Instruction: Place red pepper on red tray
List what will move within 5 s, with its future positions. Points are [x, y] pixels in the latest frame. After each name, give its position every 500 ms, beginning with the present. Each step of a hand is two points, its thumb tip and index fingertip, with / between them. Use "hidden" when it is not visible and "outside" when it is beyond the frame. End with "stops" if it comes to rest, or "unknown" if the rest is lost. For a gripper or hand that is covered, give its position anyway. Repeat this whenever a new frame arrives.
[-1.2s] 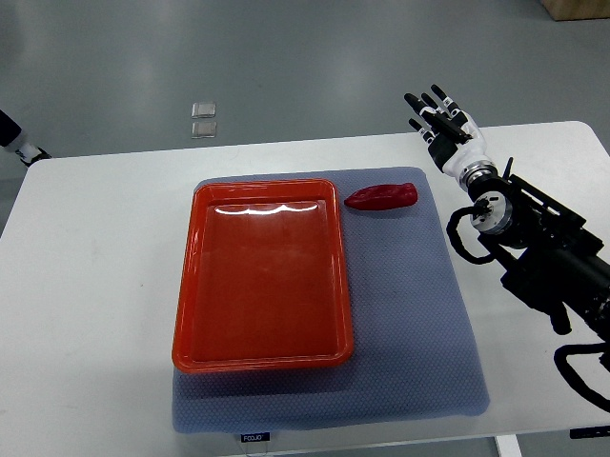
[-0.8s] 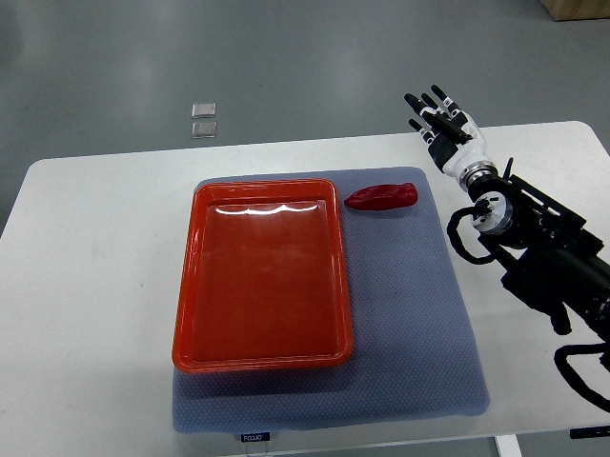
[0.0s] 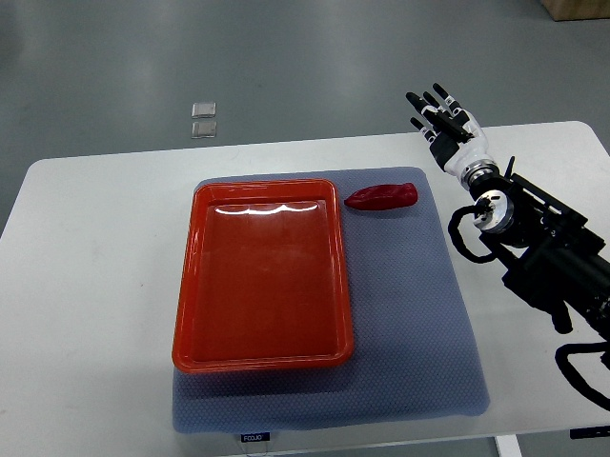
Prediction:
red pepper: [383, 197] [383, 197] [383, 197] [383, 197] [383, 197] [383, 197] [383, 197] [383, 195] [382, 192] [350, 152] [277, 187]
black and white robot hand: [409, 95]/[436, 86] [418, 79]/[446, 68] [403, 95]/[427, 56] [392, 130]/[386, 68] [413, 193]/[380, 142] [405, 208]/[372, 161] [394, 210]/[366, 174] [393, 207]/[370, 181] [395, 201]/[375, 180] [364, 161]/[343, 138] [292, 195]/[269, 173]

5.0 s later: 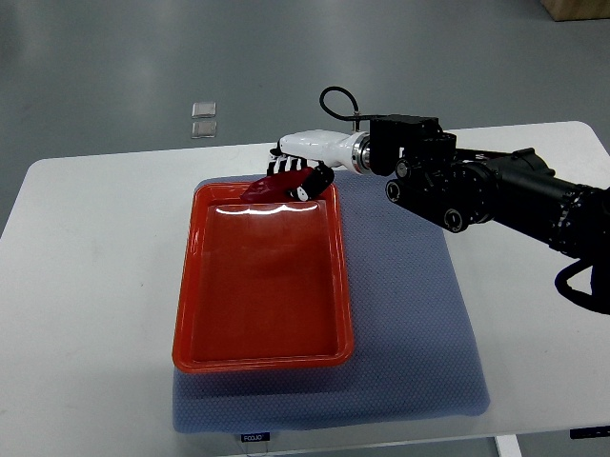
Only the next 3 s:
red pepper: [276, 187] [291, 225] [281, 226] stops
black and white robot hand: [292, 195]/[269, 173] [304, 234]/[284, 213] [297, 240]/[260, 197] [318, 173]/[307, 133] [339, 106]/[354, 69] [384, 84]/[409, 61] [434, 90]/[457, 86]

